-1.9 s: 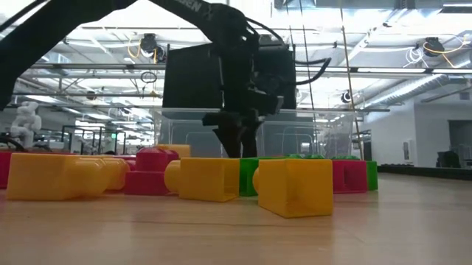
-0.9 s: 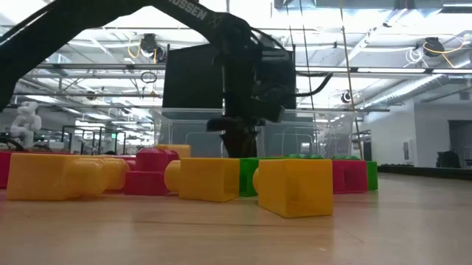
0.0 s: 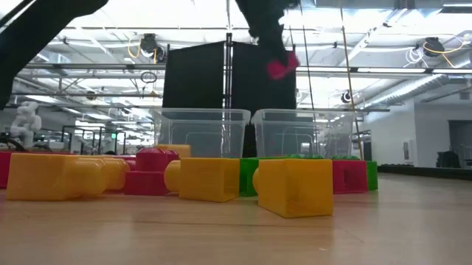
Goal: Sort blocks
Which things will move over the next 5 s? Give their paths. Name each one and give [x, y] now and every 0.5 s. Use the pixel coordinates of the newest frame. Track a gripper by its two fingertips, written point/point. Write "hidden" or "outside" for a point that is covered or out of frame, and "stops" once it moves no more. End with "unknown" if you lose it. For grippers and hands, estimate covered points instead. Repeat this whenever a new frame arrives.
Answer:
red block: [282, 66] hidden hidden hidden hidden hidden hidden hidden hidden hidden [294, 163]
green block: [332, 170] [332, 170] [332, 170] [332, 170] [332, 170] [332, 170] [332, 170] [332, 170] [331, 157] [330, 134] [329, 116]
green block: [304, 169] [304, 169] [304, 169] [304, 169] [304, 169] [304, 169] [304, 169] [304, 169] [299, 169] [290, 169] [282, 169]
robot's left gripper: [286, 59]/[287, 59] [284, 64]/[286, 64] [281, 93]/[288, 95] [295, 35]/[297, 33] [350, 92]/[342, 98] [347, 115]/[357, 113] [332, 126]/[354, 117] [335, 160]/[360, 155] [320, 179]/[344, 179] [321, 178]/[331, 178] [338, 90]/[347, 85]

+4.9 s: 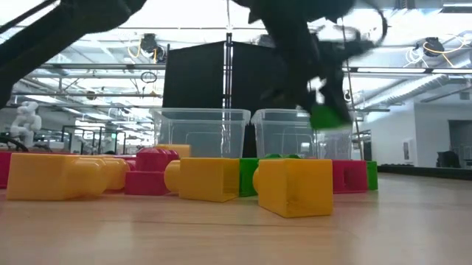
green block: [357, 175] [357, 175] [357, 175] [357, 175] [357, 175] [357, 175] [357, 175] [357, 175] [354, 175] [343, 175] [346, 162]
red block: [342, 176] [342, 176] [342, 176] [342, 176] [342, 176] [342, 176] [342, 176] [342, 176] [337, 176] [314, 175] [301, 174]
yellow block: [294, 187] [294, 187] [294, 187] [294, 187] [294, 187] [294, 187] [294, 187] [294, 187] [287, 187] [263, 186] [263, 186]
green block: [263, 176] [263, 176] [263, 176] [263, 176] [263, 176] [263, 176] [263, 176] [263, 176] [259, 176] [243, 176] [237, 176]
robot's left gripper: [332, 120]/[342, 117] outside outside outside outside outside [343, 94]/[355, 88] [367, 121]/[382, 120] [359, 154]/[371, 156] [342, 171]/[351, 175] [344, 172]/[348, 174]

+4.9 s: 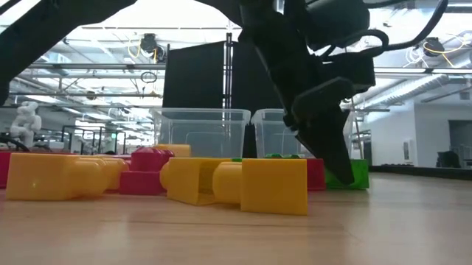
green block: [342, 174] [360, 112] hidden hidden hidden hidden hidden hidden hidden hidden hidden
green block: [282, 169] [282, 169] [282, 169] [282, 169] [282, 169] [282, 169] [282, 169] [282, 169] [282, 169] [282, 169] [298, 96]
robot's left gripper: [343, 174]/[348, 176] [365, 104]/[367, 103] outside outside outside outside [322, 23]/[342, 9] [292, 140]/[307, 145] [283, 178]/[298, 186] [287, 171]/[292, 174] outside

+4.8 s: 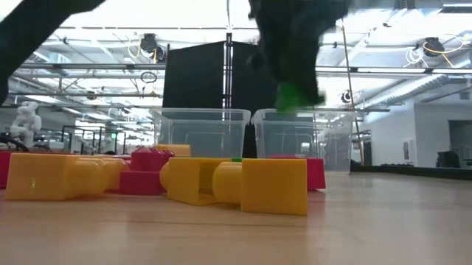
red block: [301, 174] [301, 174] [301, 174] [301, 174] [301, 174] [301, 174] [301, 174] [304, 175] [303, 136] [296, 57] [287, 63]
robot's left gripper: [306, 96]/[312, 95] outside outside outside outside [319, 18]/outside [300, 138]/[322, 143] [290, 190]/[308, 202] [302, 153]/[305, 154] [295, 36]/[298, 36] [282, 60]/[284, 59]

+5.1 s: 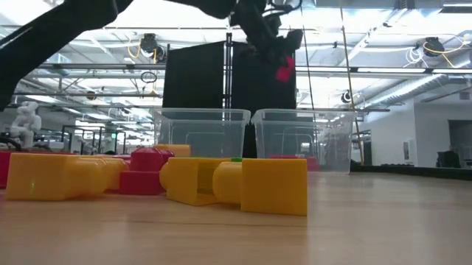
red block: [285, 68] [291, 160] [288, 158] [291, 163] stops
red block: hidden hidden hidden hidden hidden [190, 157] hidden hidden hidden [448, 172] [448, 172]
robot's left gripper: [284, 64]/[286, 63] [287, 92]/[290, 92] [281, 45]/[283, 45] [217, 83]/[222, 82] [198, 141]/[217, 143] [197, 170]/[217, 175] [206, 176]/[214, 179] [227, 135]/[232, 135] [257, 98]/[260, 96] [254, 61]/[259, 56] [254, 52]/[258, 47]
robot's right gripper: outside outside outside outside outside outside outside outside outside [408, 49]/[408, 49] [440, 110]/[440, 110]

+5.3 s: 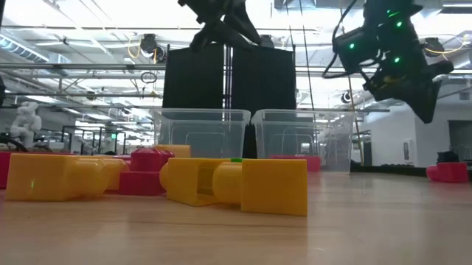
red block: [448, 172] [448, 172] [448, 172] [422, 172] [406, 172] [398, 172] [378, 172] [358, 172] [358, 172] [356, 172] [352, 172]
robot's left gripper: [255, 49]/[260, 43] [248, 50]/[253, 44] [247, 49]/[252, 43] [246, 49]/[251, 43] [246, 49]/[251, 43] [246, 49]/[251, 43] [246, 49]/[251, 43] [243, 52]/[248, 46] [243, 53]/[248, 47] [241, 55]/[245, 49] [237, 58]/[242, 53]
robot's right gripper: [431, 121]/[431, 121] [453, 153]/[453, 153] [451, 164]/[451, 164] [405, 155]/[405, 155] [377, 130]/[377, 130] [414, 160]/[414, 160] [347, 152]/[347, 152] [302, 53]/[302, 53] [380, 125]/[380, 125] [381, 163]/[381, 163] [321, 160]/[321, 160]

